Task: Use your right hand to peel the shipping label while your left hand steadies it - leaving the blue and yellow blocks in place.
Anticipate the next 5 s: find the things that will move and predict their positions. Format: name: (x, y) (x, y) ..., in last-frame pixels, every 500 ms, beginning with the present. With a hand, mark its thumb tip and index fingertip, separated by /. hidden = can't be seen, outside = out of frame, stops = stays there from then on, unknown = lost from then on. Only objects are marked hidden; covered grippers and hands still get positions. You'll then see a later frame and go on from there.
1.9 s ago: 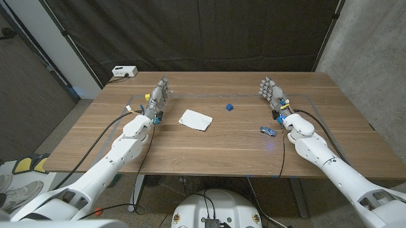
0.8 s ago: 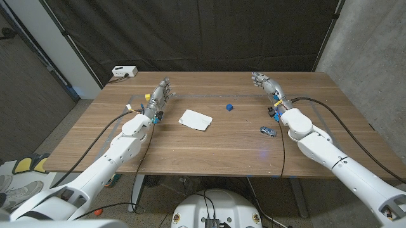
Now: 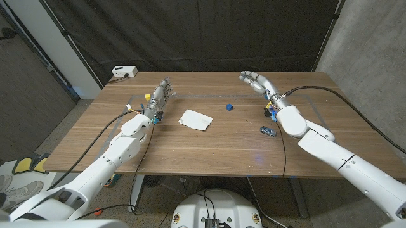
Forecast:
right robot hand: (240, 77)/(242, 72) (231, 82)/(233, 75) (223, 88)/(226, 79) (214, 95)/(219, 86) (211, 102)/(215, 92) (209, 108)/(214, 99) (207, 113)/(212, 102) (205, 117)/(210, 105) (201, 121)/(205, 109) (201, 125)/(204, 113) (205, 125)/(205, 115)

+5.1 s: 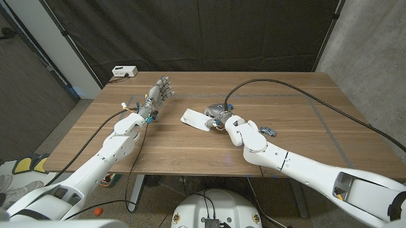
white paper shipping label: (197, 120) (202, 117) (203, 107) (207, 97) (207, 94) (208, 92) (208, 89) (207, 89) (208, 89) (206, 92) (207, 98)
left robot hand: (164, 77)/(169, 77) (163, 77)/(169, 77) (166, 77)/(173, 78) (176, 81)/(181, 80) (185, 84)/(187, 80) (191, 88)/(190, 83) (195, 88)/(189, 87) (200, 90)/(193, 89) (202, 88)/(195, 89) (204, 89)/(197, 90) (210, 92)/(201, 91)
right robot hand: (206, 125)/(206, 116) (208, 122)/(207, 117) (209, 112)/(208, 107) (213, 103)/(213, 98) (214, 99)/(214, 95) (214, 97)/(214, 93) (214, 95)/(215, 90) (214, 94)/(214, 89) stops

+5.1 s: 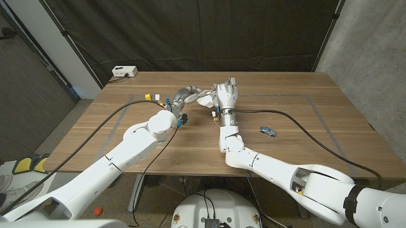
white paper shipping label: (207, 99) (212, 94) (212, 90) (209, 87) (207, 86) (206, 85) (206, 84) (208, 84) stops
left robot hand: (211, 92)/(202, 91) (209, 89)/(201, 92) (211, 96)/(202, 92) (213, 98)/(206, 95) (214, 98)/(208, 96) (211, 92)/(204, 94) (210, 90)/(204, 94) (214, 93)/(207, 94) (216, 93)/(209, 95) stops
right robot hand: (213, 94)/(214, 87) (218, 89)/(220, 83) (219, 88)/(222, 81) (217, 85)/(220, 79) (215, 84)/(218, 77) (214, 83)/(217, 77) (213, 82)/(216, 77) (215, 82)/(217, 76) stops

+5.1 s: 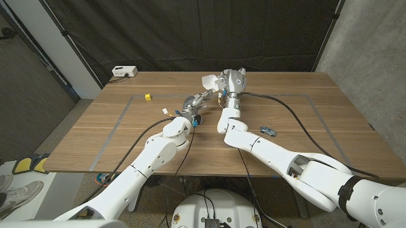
white paper shipping label: (211, 83) (211, 83) (211, 83) (212, 82) (214, 79) (215, 83) (215, 92) (214, 91) (216, 88) (217, 86) (219, 85)
left robot hand: (212, 91)/(211, 98) (211, 91)/(211, 97) (211, 91)/(211, 97) (211, 91)/(210, 96) (210, 88)/(209, 93) (210, 87)/(208, 89) (210, 87)/(207, 85) (209, 86)/(206, 84) (210, 83)/(207, 81) (212, 81)/(209, 78) (214, 80)/(211, 77)
right robot hand: (217, 82)/(220, 76) (217, 81)/(220, 76) (216, 81)/(219, 75) (216, 80)/(220, 73) (218, 78)/(221, 69) (223, 78)/(228, 73) (228, 74)/(236, 74) (228, 76)/(230, 77) (227, 76)/(225, 74) (226, 76)/(223, 73) (225, 78)/(223, 74)

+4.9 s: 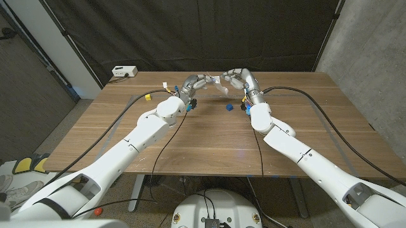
white paper shipping label: (219, 85) (221, 84) (223, 85) (224, 85) (224, 84) (224, 81) (227, 77) (228, 77) (228, 79) stops
right robot hand: (225, 78)/(223, 74) (223, 79)/(221, 76) (221, 79)/(220, 76) (221, 79)/(220, 77) (220, 78)/(219, 77) (226, 75)/(226, 72) (233, 73)/(231, 69) (239, 72)/(237, 68) stops

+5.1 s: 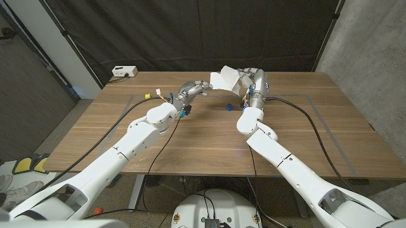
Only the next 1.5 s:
white paper shipping label: (226, 80) (215, 88) stops
left robot hand: (213, 86)/(209, 84) (210, 75)/(206, 73) (206, 74)/(203, 72) (204, 74)/(202, 72)
right robot hand: (240, 74)/(238, 70) (237, 62)/(243, 63) (239, 61)/(247, 61) (240, 61)/(250, 60)

